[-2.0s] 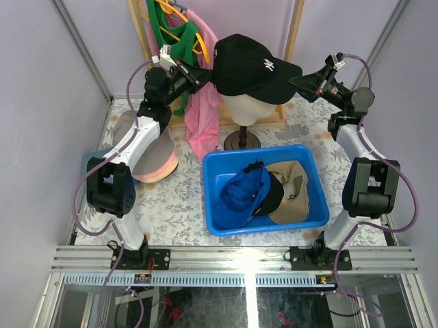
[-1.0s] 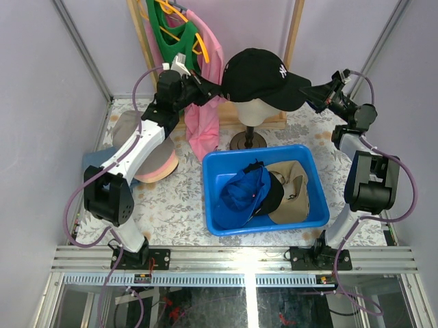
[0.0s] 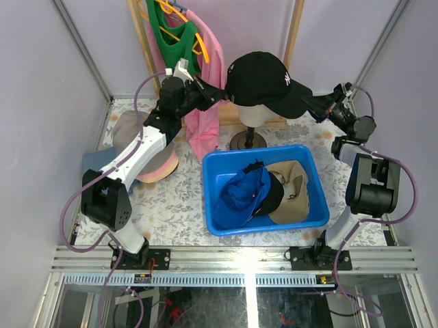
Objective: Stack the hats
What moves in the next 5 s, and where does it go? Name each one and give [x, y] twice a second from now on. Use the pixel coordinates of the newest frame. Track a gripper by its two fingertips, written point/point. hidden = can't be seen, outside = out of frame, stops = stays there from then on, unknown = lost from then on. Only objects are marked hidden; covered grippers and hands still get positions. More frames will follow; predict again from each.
robot's left gripper: [227, 93]/[227, 93] [229, 93]/[229, 93] [224, 93]/[226, 91] [221, 89]/[223, 87] [221, 89]/[223, 87] [215, 85]/[218, 81] [197, 87]/[200, 82] [187, 102]/[191, 98] [200, 123]/[204, 119] [209, 123]/[212, 120] [209, 121]/[213, 119]
robot's right gripper: [302, 98]/[302, 98] [303, 96]/[301, 98] [306, 95]/[303, 100] [305, 96]/[304, 97] [303, 101]/[302, 103] [304, 100]/[301, 107] [306, 108]/[307, 116] [307, 127]/[312, 134] [304, 164]/[314, 170] [306, 182]/[315, 187] [298, 191]/[306, 195]

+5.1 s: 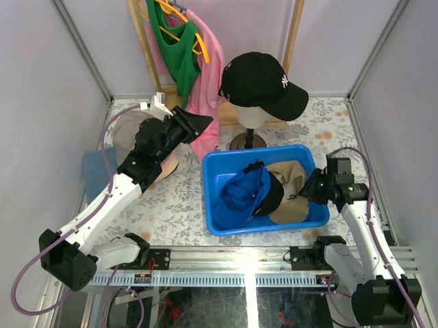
tan cap: [287, 192] [293, 176] [305, 165] [328, 127] [350, 90] [327, 57] [311, 44] [298, 43] [289, 42] [282, 41] [280, 40]
blue and black cap: [247, 195] [246, 186] [248, 185] [251, 187] [255, 189] stops
robot's left gripper: [209, 121]/[213, 119] [213, 109]/[217, 106] [220, 93]/[223, 90] [233, 71]/[236, 68] [252, 66]/[254, 63] [279, 56]/[280, 51] [289, 45]/[290, 39] [304, 50]/[305, 43] [300, 45]/[301, 35] [285, 26]/[285, 15] [280, 17]/[280, 16]
robot's right gripper: [299, 194]/[304, 196] [309, 178]/[309, 178] [323, 173]/[323, 173] [348, 155]/[348, 155] [369, 110]/[369, 110] [348, 70]/[348, 70] [340, 63]/[340, 63] [327, 61]/[327, 61] [313, 66]/[313, 66] [309, 62]/[309, 62] [309, 62]/[309, 62]

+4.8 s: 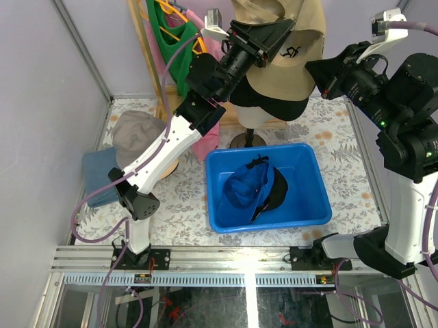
tan cap: [280, 41] [280, 38] [279, 35] [281, 26] [279, 23] [270, 33] [265, 42] [260, 53] [257, 66] [256, 77] [276, 81]
robot's left gripper: [285, 22]/[285, 18] [269, 3]/[269, 3] [253, 7]/[253, 7] [246, 9]/[246, 9] [243, 21]/[243, 21] [235, 30]/[235, 30] [230, 42]/[230, 42] [222, 58]/[222, 58] [219, 73]/[219, 73] [217, 86]/[217, 86] [216, 95]/[216, 95]
robot's right gripper: [308, 62]/[308, 62] [313, 60]/[313, 60] [316, 49]/[316, 49] [317, 40]/[317, 40] [316, 37]/[316, 37] [304, 44]/[304, 44] [297, 59]/[297, 59] [288, 70]/[288, 70] [283, 83]/[283, 83] [279, 97]/[279, 97] [278, 107]/[278, 107]

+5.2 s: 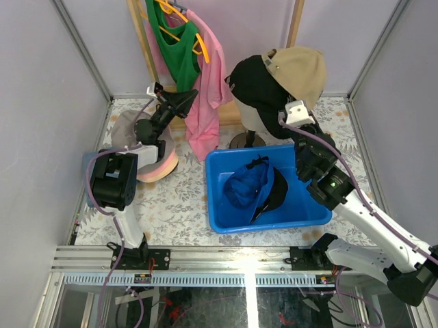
tan cap: [297, 80] [302, 83] [301, 64] [293, 50] [286, 48] [281, 45] [285, 39] [294, 30] [309, 34] [314, 54] [310, 69]
robot's left gripper: [196, 88]/[196, 88] [198, 84]/[198, 84] [214, 89]/[214, 89] [227, 93]/[227, 93] [235, 97]/[235, 97] [236, 99]/[236, 99] [237, 107]/[237, 107] [232, 104]/[232, 104] [241, 95]/[241, 95] [251, 90]/[251, 90] [255, 96]/[255, 96]
robot's right gripper: [308, 112]/[308, 112] [308, 115]/[308, 115] [311, 83]/[311, 83] [297, 78]/[297, 78] [282, 78]/[282, 78] [280, 69]/[280, 69] [288, 66]/[288, 66] [298, 58]/[298, 58] [322, 55]/[322, 55] [318, 81]/[318, 81] [315, 88]/[315, 88]

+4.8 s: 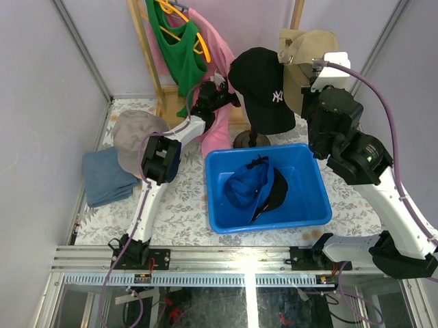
tan cap: [309, 70] [312, 68] [312, 66] [309, 63] [309, 57] [319, 52] [321, 51] [320, 52] [319, 52] [324, 58] [333, 70]
robot's left gripper: [255, 90]/[255, 90] [251, 99]/[251, 99] [251, 101]/[251, 101] [244, 103]/[244, 102] [229, 93]/[230, 91] [221, 90]/[220, 87] [217, 90]/[216, 85] [221, 92]/[220, 87] [228, 91]/[228, 91] [228, 96]/[228, 96] [228, 99]/[228, 99]
robot's right gripper: [316, 89]/[316, 89] [315, 86]/[315, 86] [314, 84]/[314, 84] [313, 81]/[313, 81] [316, 76]/[316, 76] [327, 73]/[327, 73] [328, 74]/[328, 74] [326, 74]/[326, 74] [325, 74]/[325, 74] [322, 73]/[322, 73] [335, 72]/[335, 72]

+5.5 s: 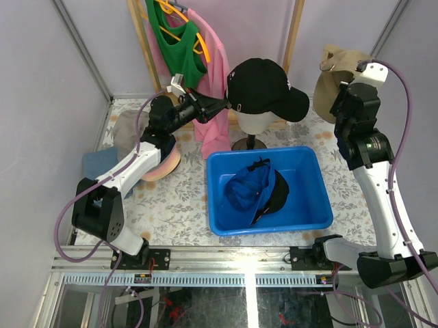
tan cap: [343, 82] [331, 82] [325, 78] [324, 69] [331, 69] [338, 68] [349, 57] [349, 36] [321, 25] [304, 22] [287, 20]
robot's left gripper: [229, 102]/[229, 102] [230, 105]/[230, 105] [232, 111]/[232, 111] [234, 112]/[234, 112] [233, 115]/[234, 112] [225, 111]/[226, 106] [211, 112]/[213, 106] [202, 70]/[204, 63] [257, 26]/[258, 18] [268, 30]/[269, 19] [254, 15]/[252, 4]
robot's right gripper: [346, 95]/[346, 95] [333, 102]/[333, 102] [336, 85]/[336, 85] [331, 82]/[331, 82] [336, 82]/[336, 82] [344, 79]/[344, 79] [354, 73]/[354, 73] [365, 48]/[365, 48] [335, 29]/[335, 29] [310, 30]/[310, 30] [304, 33]/[304, 33]

